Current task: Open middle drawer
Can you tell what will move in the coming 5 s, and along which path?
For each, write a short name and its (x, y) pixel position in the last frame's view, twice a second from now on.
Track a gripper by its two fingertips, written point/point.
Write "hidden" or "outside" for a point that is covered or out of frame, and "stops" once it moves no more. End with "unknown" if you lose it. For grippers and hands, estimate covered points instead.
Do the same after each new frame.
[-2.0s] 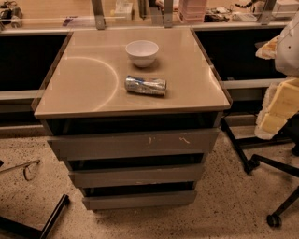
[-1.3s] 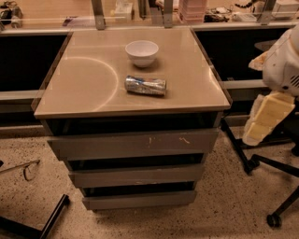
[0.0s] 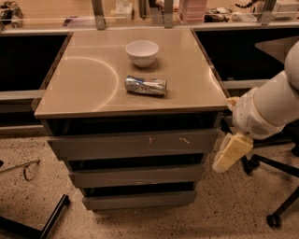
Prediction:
white gripper with yellow fingers: (227, 101)/(217, 169) (218, 116)/(210, 181) (210, 131)/(203, 194) (203, 143)/(196, 203) (197, 149)/(190, 207) (191, 155)/(183, 212) (185, 159)/(176, 214) (178, 157)/(168, 207) (175, 158)/(165, 208) (168, 162)/(159, 209) (169, 162)/(157, 208)

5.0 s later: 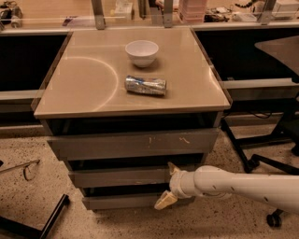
gray wooden drawer: (136, 172) (136, 172) (136, 172) (136, 172) (136, 172) (136, 172) (136, 174) (137, 179) (137, 182) (137, 183) (137, 184)
white gripper with yellow fingers: (169, 162)/(157, 208) (168, 160)/(156, 202) (166, 156)/(155, 199) (164, 156)/(154, 200) (162, 159)/(153, 202) (161, 160)/(153, 204) (162, 164)/(155, 209) (161, 171)/(155, 219) (161, 177)/(155, 225) (161, 178)/(154, 228) (161, 182)/(155, 231)

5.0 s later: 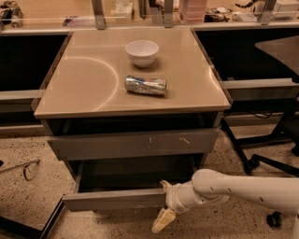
gray wooden drawer: (137, 184) (137, 188) (138, 191) (138, 196) (138, 197) (138, 197) (138, 197) (139, 201) (139, 205) stops
white gripper with yellow fingers: (161, 182)/(155, 231) (159, 187)/(154, 237) (162, 195)/(156, 237) (166, 206)/(160, 237) (167, 209)/(161, 237) (163, 208)/(158, 237) (159, 208)/(154, 237) (159, 216)/(155, 237) (160, 226)/(156, 237) (163, 221)/(158, 237) (170, 206)/(165, 237)

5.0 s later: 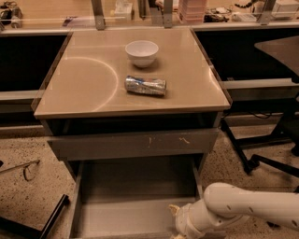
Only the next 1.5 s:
white gripper with yellow fingers: (170, 206)/(165, 237) (194, 194)/(187, 237) (225, 198)/(213, 237) (245, 204)/(231, 237)

